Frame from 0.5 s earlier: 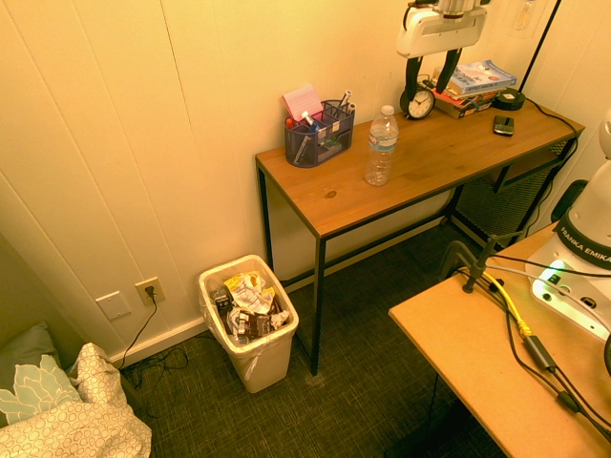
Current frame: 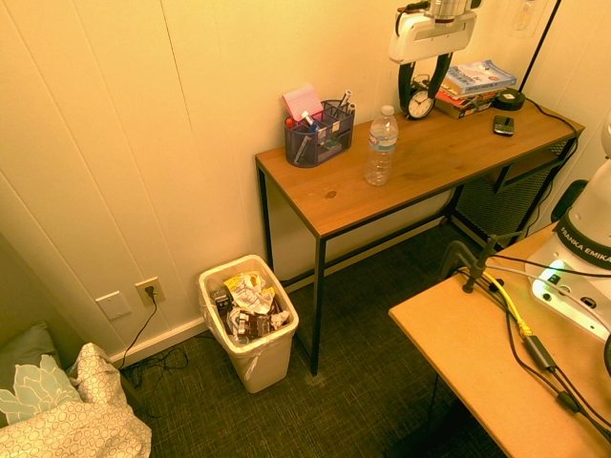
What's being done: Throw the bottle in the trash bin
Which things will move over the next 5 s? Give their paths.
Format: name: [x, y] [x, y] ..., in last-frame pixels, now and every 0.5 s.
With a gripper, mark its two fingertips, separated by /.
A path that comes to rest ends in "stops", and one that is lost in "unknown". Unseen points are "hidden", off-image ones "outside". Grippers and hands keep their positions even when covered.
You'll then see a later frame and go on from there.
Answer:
clear plastic water bottle: [381, 148] [380, 148] [379, 148] [378, 147] [378, 145] [349, 150] [309, 158] [280, 197] [258, 243] [255, 258] [252, 273]
robot gripper: [404, 107]/[431, 98] [389, 120]/[415, 111] [374, 132]/[399, 123] [369, 136]/[392, 127] [372, 134]/[391, 125] [344, 141]/[360, 130] [305, 150]/[319, 136] [274, 191]/[286, 176] [248, 236]/[259, 223] [242, 241]/[256, 225] [236, 246]/[252, 227]

